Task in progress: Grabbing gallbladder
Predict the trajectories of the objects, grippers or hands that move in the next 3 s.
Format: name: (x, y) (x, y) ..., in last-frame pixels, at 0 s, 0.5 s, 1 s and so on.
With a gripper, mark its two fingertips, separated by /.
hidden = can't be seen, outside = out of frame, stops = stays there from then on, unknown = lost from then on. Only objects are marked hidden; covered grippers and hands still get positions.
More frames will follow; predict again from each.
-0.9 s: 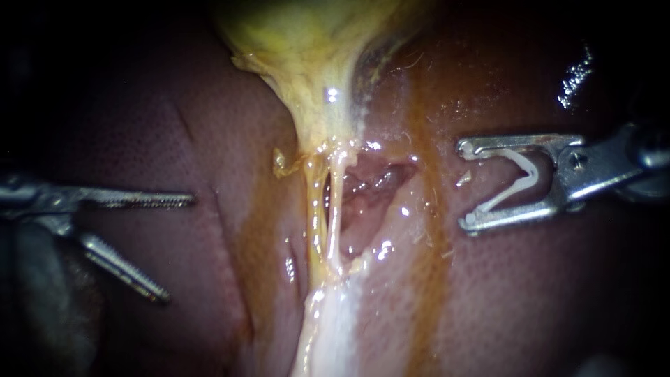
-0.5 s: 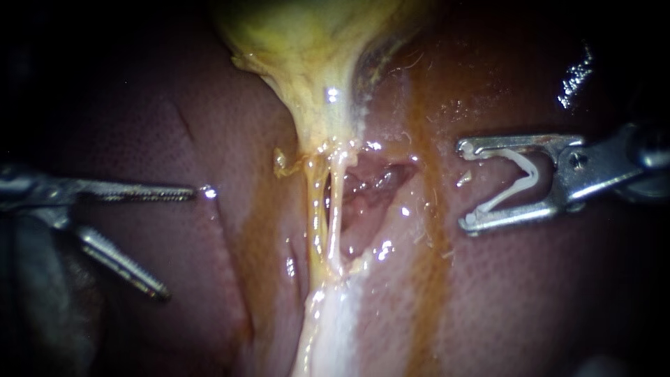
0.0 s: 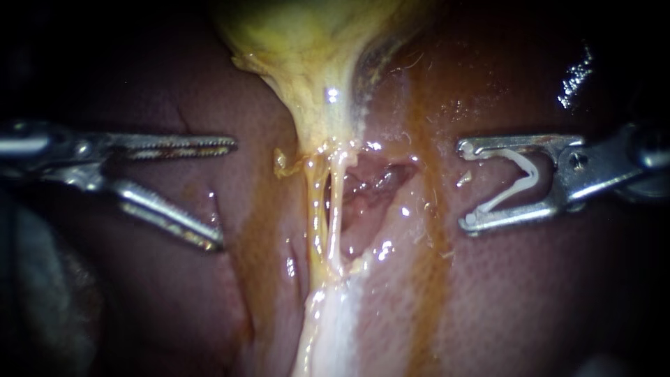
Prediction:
yellow-green gallbladder: (327, 54) (327, 54) (327, 54) (329, 54) (328, 51) (315, 46) (305, 42)
left gripper: (236, 143)/(222, 246) (291, 110)/(285, 213) (299, 118)/(299, 195) (313, 145)/(315, 173) (316, 141)/(316, 158) (276, 124)/(275, 140) (244, 111)/(243, 125)

